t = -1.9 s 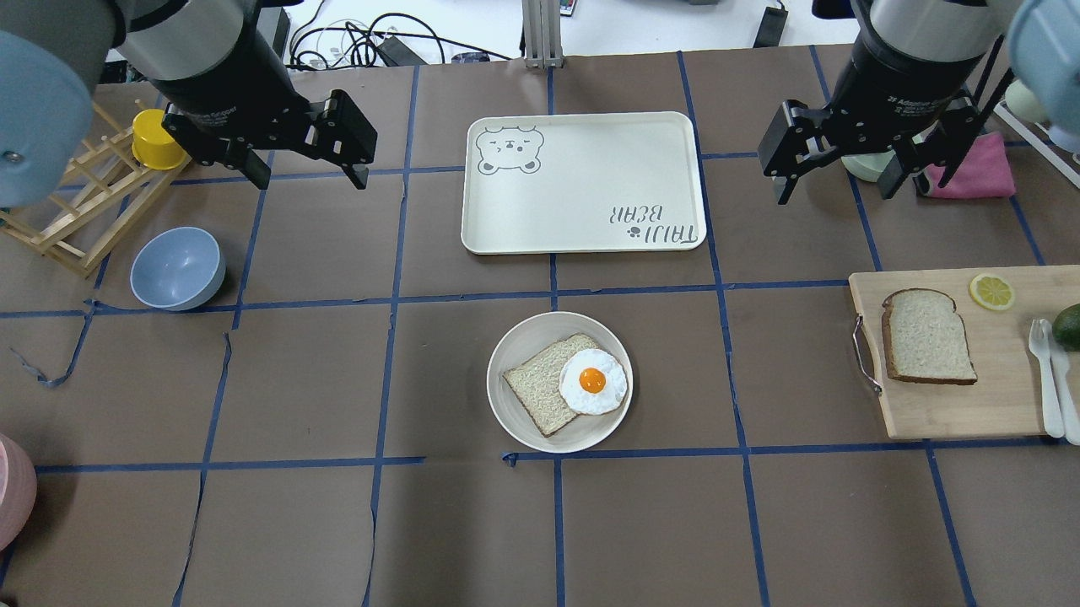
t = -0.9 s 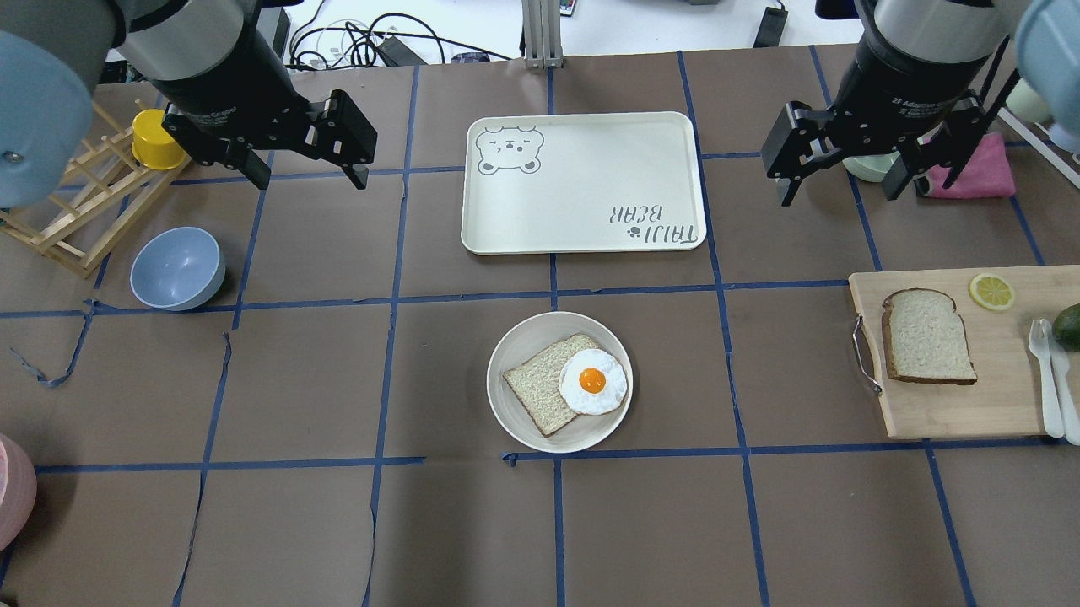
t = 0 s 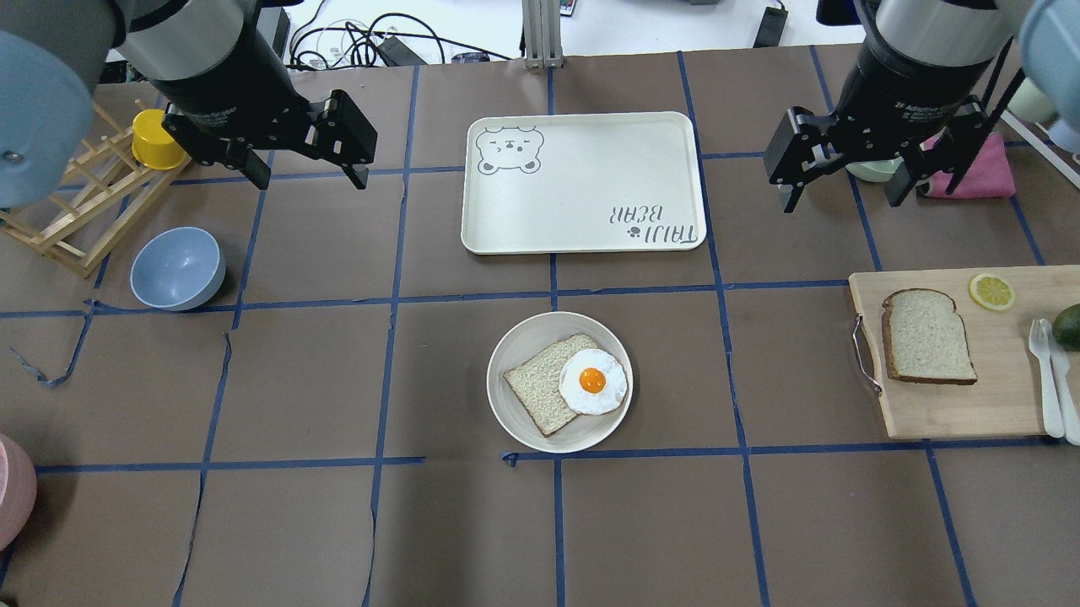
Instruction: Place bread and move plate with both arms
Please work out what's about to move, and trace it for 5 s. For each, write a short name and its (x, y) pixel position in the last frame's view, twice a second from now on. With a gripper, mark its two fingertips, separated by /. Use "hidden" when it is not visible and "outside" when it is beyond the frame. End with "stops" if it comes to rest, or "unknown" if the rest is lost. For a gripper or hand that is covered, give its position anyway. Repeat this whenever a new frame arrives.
robot's right gripper: (788, 205)/(885, 200) (789, 205)/(885, 200) (789, 205)/(885, 200) (791, 206)/(888, 201) (796, 208)/(890, 203) (850, 227)/(927, 234) (872, 265)/(926, 272) (876, 280)/(925, 287) (873, 285)/(917, 292) (880, 291)/(915, 297) (881, 292)/(912, 298)

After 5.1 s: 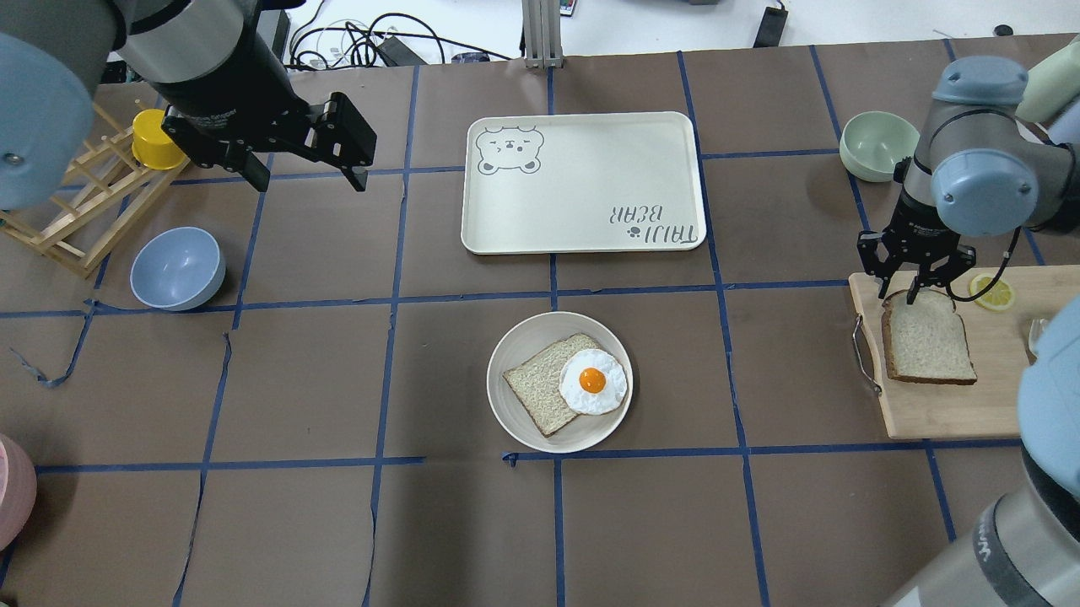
brown-crusted bread slice: (928, 337) (926, 334) (923, 331) (910, 328) (805, 320) (700, 312) (602, 313) (556, 350) (564, 380) (576, 374) (581, 367)
robot's right gripper: (881, 292)/(911, 298) (893, 297)/(895, 297) (899, 295)/(900, 295) (905, 282)/(907, 282) (893, 237)/(895, 237) (739, 237)/(740, 237) (599, 261)/(600, 262) (561, 298)/(562, 299) (573, 326)/(574, 327) (587, 325)/(588, 326) (585, 315)/(586, 315)

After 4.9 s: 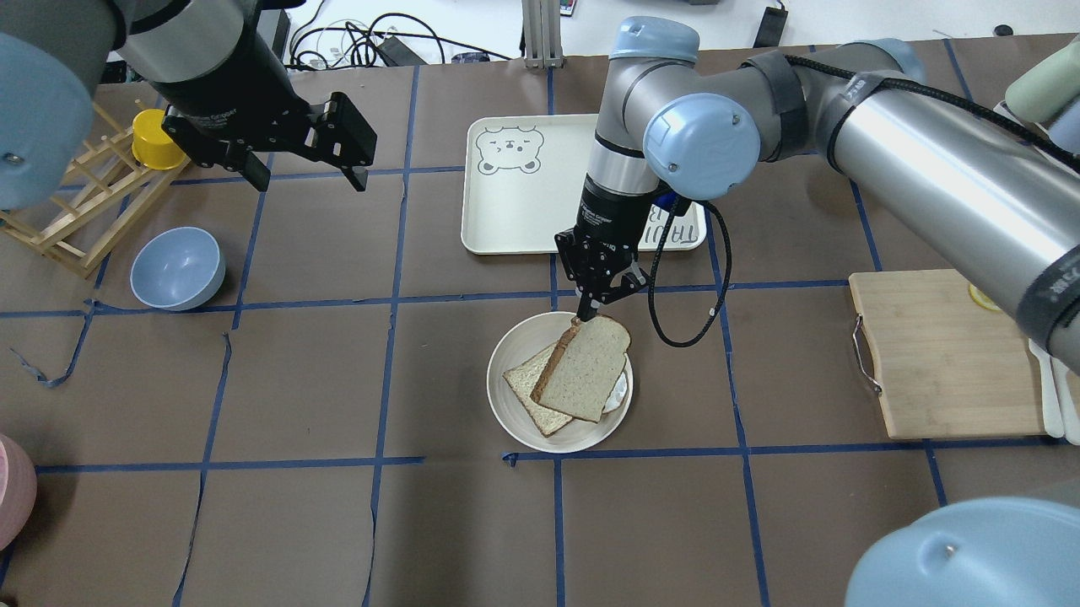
robot's left gripper: (271, 185)/(360, 183) (271, 185)/(360, 183) (271, 185)/(360, 183) (272, 185)/(361, 183) (287, 206)/(374, 201) (357, 268)/(438, 253) (425, 348)/(492, 333) (445, 398)/(508, 381) (461, 407)/(517, 392) (480, 403)/(504, 397) (491, 397)/(493, 397)
robot's right gripper: (586, 316)/(587, 317) (576, 308)/(577, 309) (559, 294)/(585, 316) (596, 239)/(652, 271) (690, 201)/(767, 214) (745, 201)/(831, 190) (753, 193)/(842, 180) (743, 188)/(833, 177) (741, 186)/(830, 176) (741, 177)/(830, 167) (741, 174)/(830, 164)

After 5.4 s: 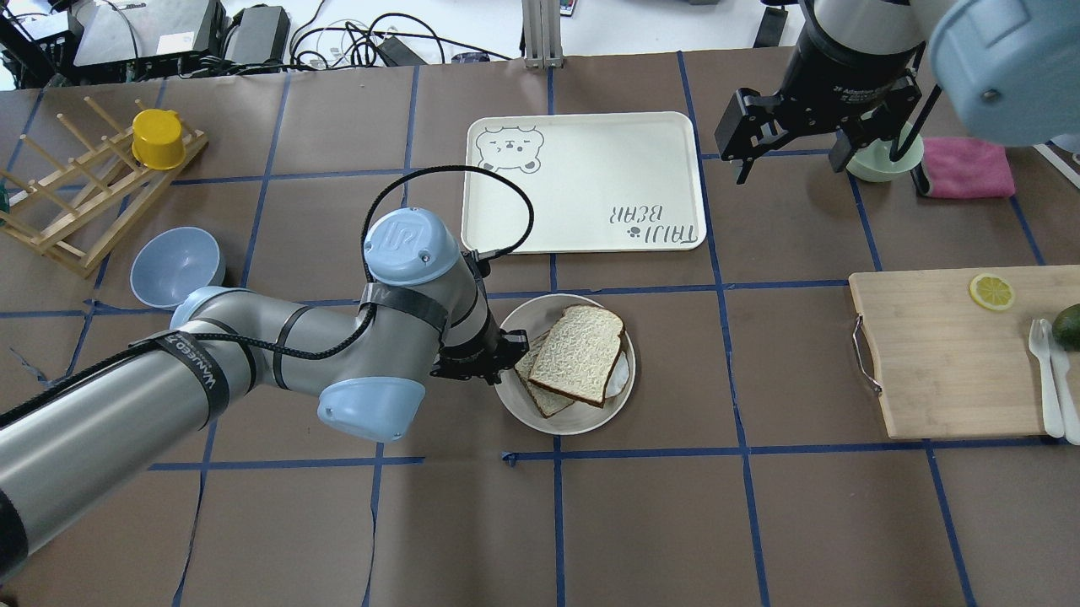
brown-crusted bread slice: (577, 354) (580, 323) (574, 289) (576, 229) (577, 167) stops
round white plate: (564, 364) (567, 332) (564, 306) (565, 246) (567, 180) stops
pale bread slice: (560, 369) (561, 339) (557, 313) (559, 253) (562, 187) stops
fried egg: (597, 366) (599, 332) (597, 301) (599, 239) (599, 175) (599, 159) (598, 162) stops
robot's left gripper: (494, 379)/(496, 378) (499, 352)/(501, 351) (497, 331)/(498, 330) (498, 272)/(500, 271) (504, 206)/(505, 205) (510, 183)/(511, 182) (511, 188)/(513, 187) (508, 195)/(515, 190) (486, 198)/(526, 169) (467, 191)/(521, 152) (428, 233)/(496, 190)

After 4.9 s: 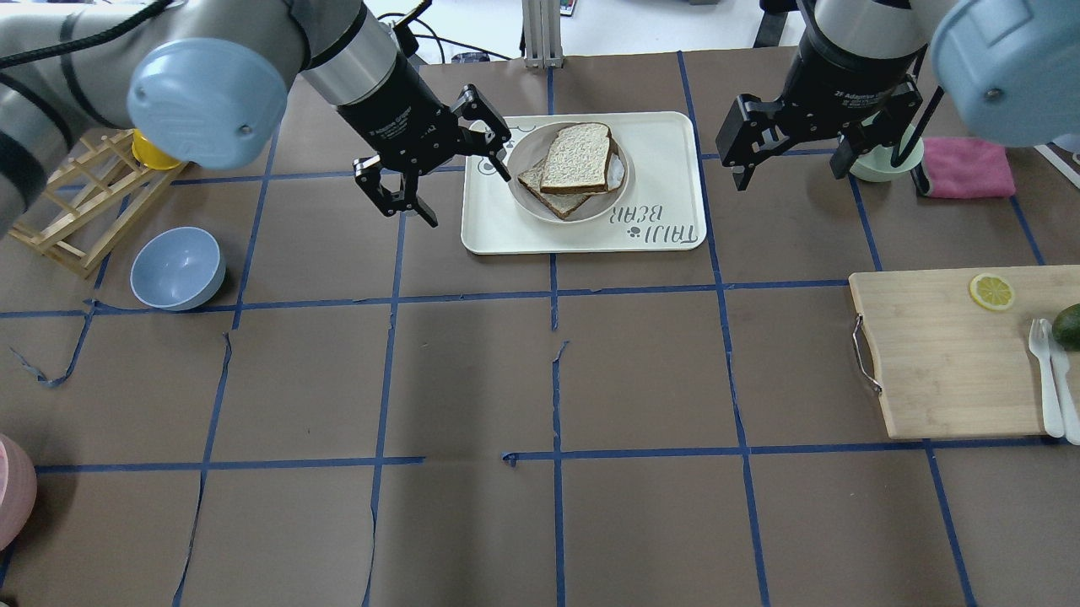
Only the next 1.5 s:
robot's left gripper: (437, 221)/(503, 179) (372, 272)/(452, 233) (297, 208)/(385, 195) (289, 170)/(377, 161)

